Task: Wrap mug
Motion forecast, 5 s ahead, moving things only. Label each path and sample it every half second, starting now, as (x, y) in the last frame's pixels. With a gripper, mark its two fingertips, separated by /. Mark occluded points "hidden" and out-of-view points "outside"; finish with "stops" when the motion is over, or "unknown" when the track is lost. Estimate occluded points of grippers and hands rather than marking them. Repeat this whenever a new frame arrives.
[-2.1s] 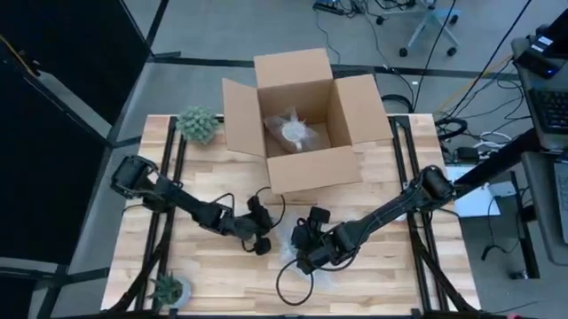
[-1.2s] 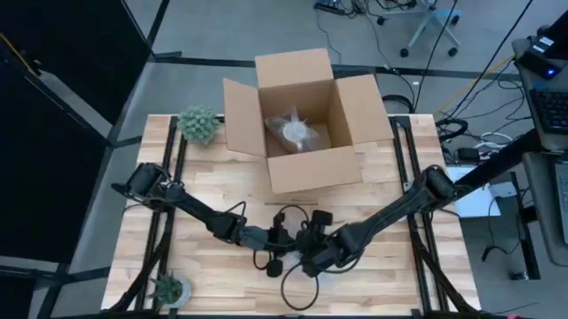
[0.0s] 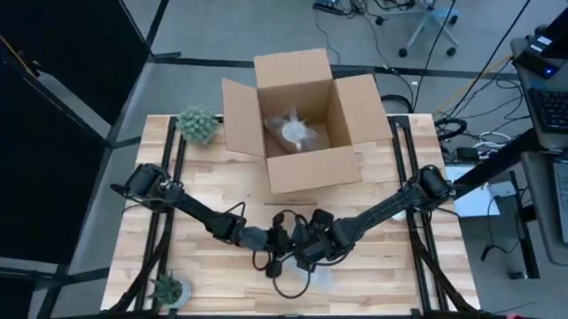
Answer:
left gripper: (303, 248)/(303, 245) (304, 250)/(304, 248) (305, 251)/(305, 249) (306, 252)/(306, 249) (307, 252)/(307, 249) (307, 251)/(307, 248) (304, 251)/(304, 248) (315, 249)/(315, 246) (317, 249)/(317, 246) (315, 249)/(315, 247) (313, 247)/(313, 244)
right gripper: (295, 235)/(292, 240) (298, 224)/(290, 247) (323, 215)/(314, 245) (332, 262)/(327, 282) (324, 262)/(319, 280) (315, 245)/(308, 261) (311, 245)/(306, 257) (311, 246)/(306, 256) (320, 239)/(316, 248) (328, 231)/(324, 239) (320, 230)/(316, 239)

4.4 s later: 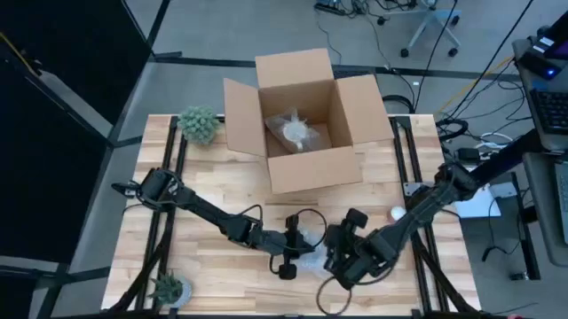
patterned white mug: (311, 254) (310, 254) (309, 254) (309, 254) (308, 254) (308, 254) (308, 254) (307, 255) (308, 258) (304, 275) (288, 226)
bubble wrap sheet: (312, 252) (311, 252) (310, 252) (309, 252) (308, 252) (307, 252) (307, 252) (306, 252) (307, 255) (304, 272) (289, 223)
left gripper: (316, 250)/(316, 247) (313, 248)/(313, 245) (310, 246)/(310, 242) (310, 245)/(310, 242) (312, 247)/(312, 244) (314, 249)/(314, 246) (313, 249)/(313, 246) (312, 249)/(312, 246) (297, 259)/(296, 253) (265, 280)/(263, 271) (245, 279)/(246, 274)
right gripper: (329, 231)/(326, 239) (322, 231)/(318, 239) (314, 230)/(310, 239) (310, 228)/(304, 240) (310, 224)/(301, 243) (312, 224)/(301, 252) (316, 240)/(309, 283) (306, 248)/(302, 274) (302, 250)/(299, 272) (304, 266)/(302, 292) (297, 221)/(296, 248)

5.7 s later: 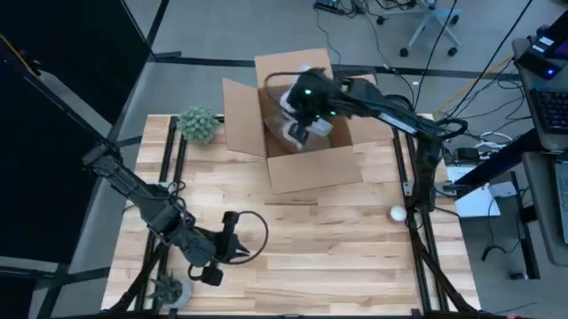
patterned white mug: (301, 99) (291, 108) (282, 117) stops
bubble wrap sheet: (302, 99) (292, 108) (282, 116) stops
left gripper: (248, 256)/(249, 253) (248, 256)/(249, 253) (248, 255)/(249, 253) (249, 253)/(250, 250) (248, 240)/(248, 237) (251, 224)/(251, 222) (248, 198)/(248, 195) (229, 182)/(229, 179) (226, 184)/(226, 182) stops
right gripper: (297, 94)/(295, 113) (292, 95)/(291, 115) (287, 96)/(287, 116) (312, 115)/(312, 133) (335, 191)/(335, 193) (345, 191)/(345, 194) (348, 191)/(348, 193) (348, 191)/(348, 193) (348, 187)/(348, 189) (351, 187)/(351, 189) (356, 189)/(356, 192)

